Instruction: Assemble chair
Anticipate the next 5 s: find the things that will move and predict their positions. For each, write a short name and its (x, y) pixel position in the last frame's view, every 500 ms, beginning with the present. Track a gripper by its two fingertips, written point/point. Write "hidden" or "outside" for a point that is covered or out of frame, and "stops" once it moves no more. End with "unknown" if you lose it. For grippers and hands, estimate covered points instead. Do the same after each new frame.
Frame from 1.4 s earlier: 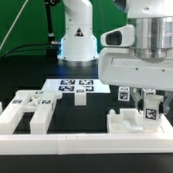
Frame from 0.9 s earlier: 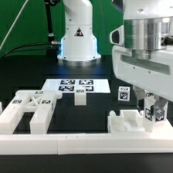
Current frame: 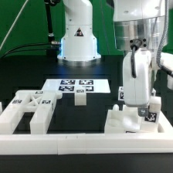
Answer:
gripper: (146, 107)/(144, 113) (145, 99)/(144, 111) (134, 75)/(136, 85) (119, 77)/(124, 86) (113, 68)/(130, 74) (95, 78)/(122, 82) (87, 84)/(116, 85) (71, 91)/(98, 91) (71, 89)/(97, 89) (69, 91)/(95, 91) (72, 95)/(96, 96)

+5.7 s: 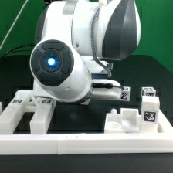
white chair leg: (84, 95) (85, 89) (86, 82) (91, 80) (101, 85) (107, 89) (110, 94) (114, 103) (117, 109) (116, 111) (115, 111)
gripper: (78, 95)/(88, 96) (78, 91)/(89, 92) (79, 72)/(92, 73) (86, 71)/(101, 71) (89, 68)/(104, 67) (101, 76)/(116, 76) (104, 81)/(119, 81) (107, 90)/(122, 90) (110, 96)/(125, 97) (109, 99)/(124, 99) (101, 99)/(133, 99)

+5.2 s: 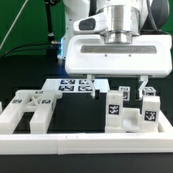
white chair leg: (150, 114) (150, 114) (150, 114) (151, 113) (152, 113) (154, 113) (156, 114) stops
white chair leg: (114, 111) (114, 111) (114, 111) (114, 111) (115, 112) (116, 112) (119, 113) stops
gripper: (100, 99)/(134, 99) (94, 94)/(129, 95) (98, 101)/(134, 102) (104, 103)/(127, 105) (109, 103)/(123, 106) (115, 104)/(123, 108) (121, 106)/(126, 110) (108, 103)/(137, 110) (101, 108)/(136, 110) (111, 108)/(125, 110) (114, 107)/(121, 111)

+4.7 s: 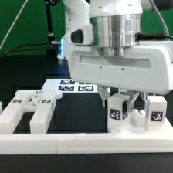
gripper: (111, 108)/(125, 111) (117, 107)/(119, 112) (115, 105)/(122, 115) (109, 106)/(135, 113) (109, 108)/(138, 111) (115, 108)/(127, 112) (122, 107)/(124, 113) (125, 105)/(124, 115) (114, 106)/(136, 114) (102, 110)/(137, 111) (110, 110)/(126, 112)

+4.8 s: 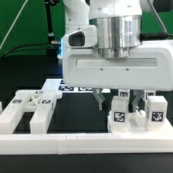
gripper: (107, 110)/(130, 112) (111, 109)/(123, 112) (115, 108)/(117, 113) (118, 107)/(116, 113) (119, 104)/(115, 116) (122, 87)/(123, 98) (119, 87)/(125, 97) (116, 82)/(141, 86) (107, 90)/(139, 90) (94, 92)/(126, 92) (94, 111)/(125, 113)

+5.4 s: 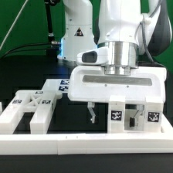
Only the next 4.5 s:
white chair leg: (153, 114) (153, 114) (154, 114) (153, 114) (150, 114) (124, 85) (124, 90) (119, 98) (113, 106) (110, 111)
white chair leg: (117, 114) (117, 114) (118, 114) (117, 113) (114, 110) (88, 84) (89, 89) (84, 97) (79, 105) (76, 109)
white chair seat: (133, 126) (134, 126) (134, 126) (133, 126) (129, 124) (105, 96) (105, 90) (101, 90) (96, 89) (94, 89)
gripper: (98, 124)/(129, 126) (100, 123)/(127, 125) (107, 124)/(111, 124) (108, 124)/(110, 124) (100, 119)/(102, 120) (81, 92)/(82, 92) (82, 87)/(83, 87) (74, 84)/(75, 84) (65, 92)/(66, 92) (74, 92)/(76, 92)

